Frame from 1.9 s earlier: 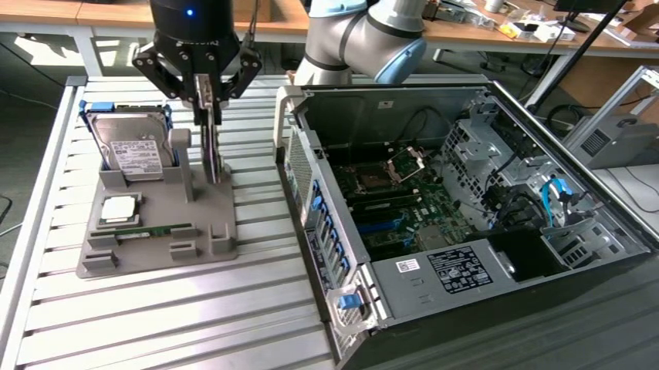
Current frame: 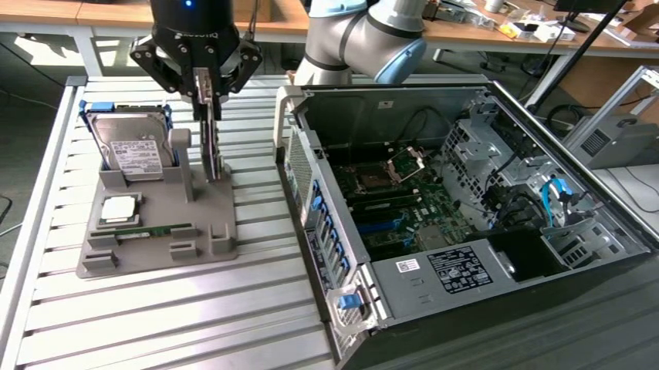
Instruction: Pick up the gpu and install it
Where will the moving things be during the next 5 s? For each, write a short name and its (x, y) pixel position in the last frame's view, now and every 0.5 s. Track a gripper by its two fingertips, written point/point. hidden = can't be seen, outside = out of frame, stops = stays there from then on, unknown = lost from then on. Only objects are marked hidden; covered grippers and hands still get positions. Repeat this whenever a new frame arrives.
graphics card: (208, 125) (208, 123) (207, 121) (207, 119) (207, 117) (206, 114) (206, 111) (205, 108) (205, 105) stops
gripper: (215, 116)/(200, 116) (215, 114)/(200, 114) (215, 112)/(200, 112) (214, 110)/(199, 110) (214, 106)/(199, 106) (214, 103)/(199, 103) (214, 101)/(198, 101) (214, 97)/(198, 97) (213, 95)/(198, 95) stops

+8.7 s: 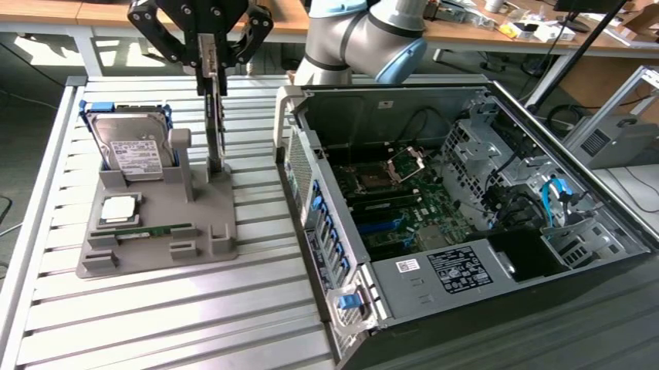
graphics card: (212, 101) (218, 101) (223, 101) (228, 101) (233, 101) (238, 101) (242, 101) (245, 101) (248, 101) (252, 101) (255, 101)
gripper: (218, 91)/(202, 91) (225, 91)/(209, 91) (231, 91)/(215, 90) (236, 90)/(221, 90) (240, 90)/(224, 90) (244, 90)/(228, 90) (247, 90)/(232, 90) (250, 90)/(235, 90) (253, 90)/(238, 90) (257, 90)/(242, 90) (260, 90)/(245, 90)

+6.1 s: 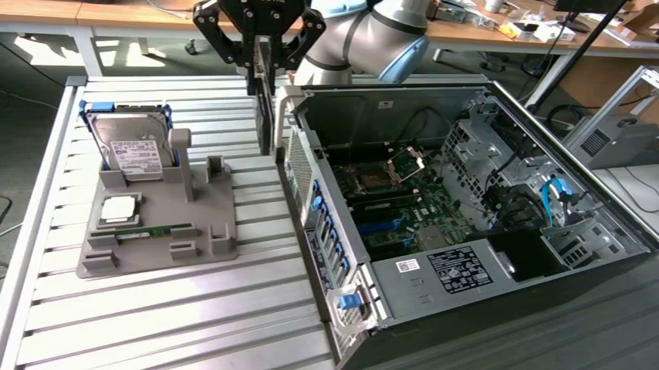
graphics card: (263, 101) (266, 101) (270, 101) (275, 101) (280, 102) (285, 102) (290, 102) (293, 102) (296, 102) (300, 102) (303, 102)
gripper: (267, 91)/(252, 90) (270, 91)/(256, 91) (274, 91)/(260, 91) (278, 91)/(264, 91) (284, 91)/(269, 91) (289, 91)/(275, 91) (292, 91)/(278, 91) (296, 91)/(281, 91) (299, 91)/(285, 91) (302, 91)/(288, 91) (305, 91)/(291, 91)

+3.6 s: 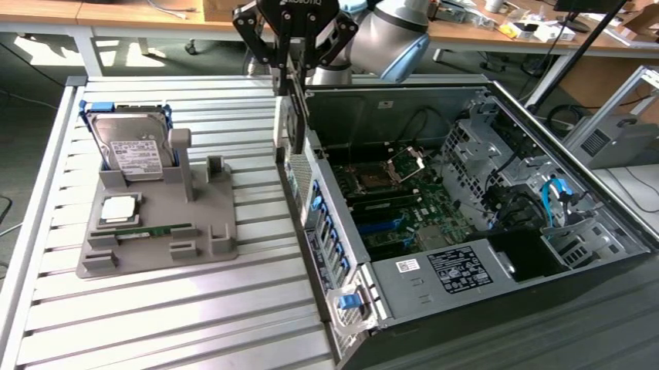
graphics card: (293, 102) (297, 102) (300, 102) (304, 102) (307, 102) (311, 102) (315, 102) (319, 102) (322, 102) (326, 103) (329, 103)
gripper: (297, 91)/(282, 91) (300, 91)/(286, 91) (303, 91)/(289, 91) (306, 91)/(292, 91) (310, 91)/(296, 91) (313, 91)/(299, 91) (317, 92)/(303, 91) (321, 92)/(307, 92) (323, 92)/(310, 92) (327, 92)/(313, 92) (329, 92)/(316, 92)

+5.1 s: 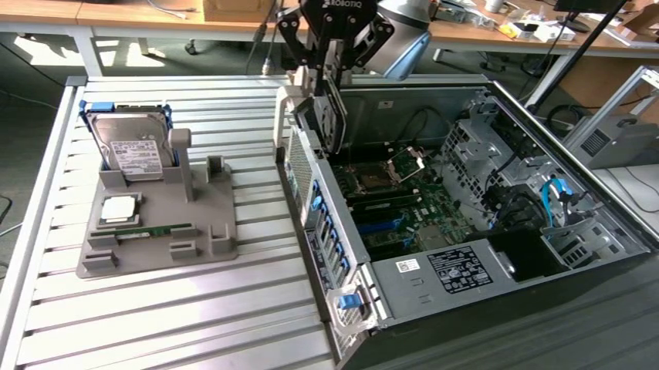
graphics card: (329, 103) (333, 103) (336, 103) (339, 103) (342, 103) (345, 103) (348, 103) (352, 103) (355, 103) (359, 103) (362, 103)
gripper: (330, 92)/(316, 92) (333, 92)/(319, 92) (336, 92)/(322, 92) (338, 92)/(325, 92) (341, 92)/(328, 92) (344, 92)/(331, 92) (348, 92)/(335, 92) (352, 92)/(339, 92) (355, 92)/(342, 92) (358, 93)/(345, 93) (362, 94)/(349, 94)

